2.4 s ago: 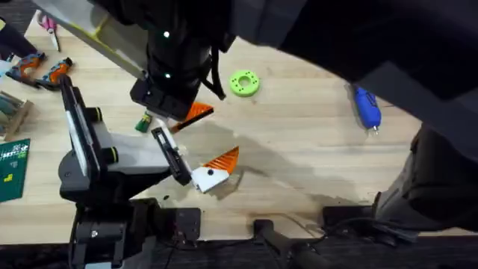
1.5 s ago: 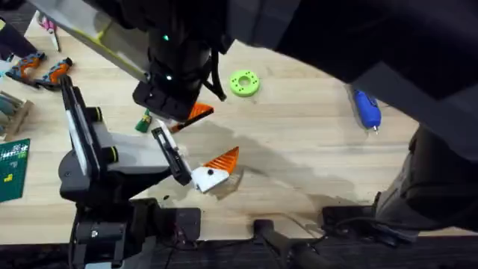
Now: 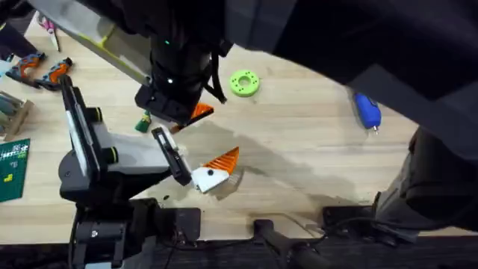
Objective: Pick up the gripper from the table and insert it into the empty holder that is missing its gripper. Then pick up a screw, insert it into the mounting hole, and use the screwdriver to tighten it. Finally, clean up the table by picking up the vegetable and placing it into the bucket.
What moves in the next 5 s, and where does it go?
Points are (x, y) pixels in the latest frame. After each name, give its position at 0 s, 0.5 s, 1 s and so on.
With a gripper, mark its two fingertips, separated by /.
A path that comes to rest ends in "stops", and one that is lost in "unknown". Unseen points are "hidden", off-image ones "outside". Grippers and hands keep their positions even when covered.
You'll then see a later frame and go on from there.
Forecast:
small black screw: hidden hidden (177, 114) (177, 114) (178, 116) (180, 120) (187, 131) stops
left gripper: (214, 109)/(238, 146) (212, 108)/(238, 145) (213, 109)/(238, 146) (214, 109)/(238, 146) (215, 111)/(237, 145) (218, 115)/(234, 141) (223, 124)/(228, 131) stops
right gripper: (176, 115)/(179, 114) (169, 124)/(184, 102) (168, 111)/(192, 75) (244, 85)/(275, 51) (318, 67)/(358, 45) (338, 73)/(383, 61) (347, 82)/(397, 74) (346, 87)/(391, 78) (342, 92)/(383, 83) (343, 93)/(374, 88) (352, 86)/(379, 84)

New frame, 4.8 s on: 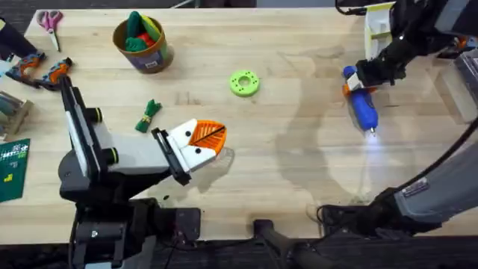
blue electric screwdriver: (361, 99) (376, 87) (370, 62) (309, 46) (230, 35) (167, 42) (140, 55) (137, 64) (136, 67) stops
right gripper: (346, 93)/(372, 89) (361, 76)/(390, 77) (356, 51)/(376, 48) (294, 29)/(307, 22) (210, 15)/(220, 5) (142, 35)/(157, 15) (120, 68)/(137, 34) (122, 81)/(137, 43) (121, 82)/(137, 44) stops

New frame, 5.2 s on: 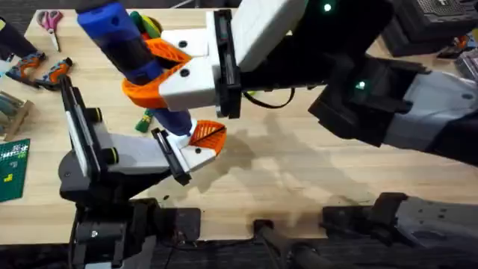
blue electric screwdriver: (137, 69) (137, 70) (134, 66) (137, 67) (140, 68) (140, 69) (134, 60) (178, 34) (275, 19) (296, 36) (307, 52)
right gripper: (122, 84)/(137, 47) (122, 85)/(137, 48) (119, 81)/(135, 44) (122, 81)/(138, 45) (125, 81)/(140, 45) (124, 81)/(140, 45) (118, 73)/(134, 38) (139, 10)/(153, 2) (250, 24)/(264, 11) (281, 45)/(289, 29) (296, 61)/(301, 44)

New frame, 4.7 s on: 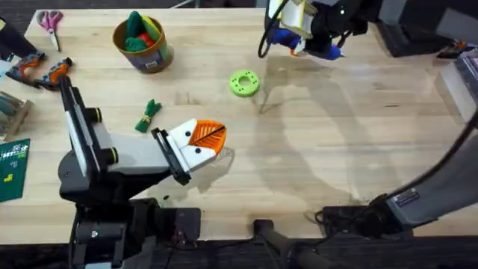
blue electric screwdriver: (305, 43) (309, 58) stops
small black screw: (188, 134) (188, 134) (185, 128) (174, 116) (164, 109) hidden hidden hidden hidden hidden hidden
green toy vegetable bundle: (148, 117) (148, 117) (148, 117) (148, 117) (148, 117) (148, 117) (148, 117) (149, 117) (150, 118) (146, 81) (139, 18)
left gripper: (225, 126)/(226, 129) (225, 126)/(226, 129) (222, 122)/(229, 133) (210, 109)/(232, 135) (177, 101)/(213, 120) (134, 103)/(181, 104) (142, 99)/(179, 104) (144, 107)/(169, 112) (146, 114)/(159, 120) (142, 81)/(151, 87) (136, 22)/(145, 26)
right gripper: (293, 54)/(299, 36) (298, 66)/(302, 49) (291, 68)/(304, 42) (284, 59)/(312, 36) (297, 46)/(331, 30) (312, 39)/(353, 30) (317, 54)/(364, 49) (324, 56)/(372, 52) (332, 58)/(381, 55) stops

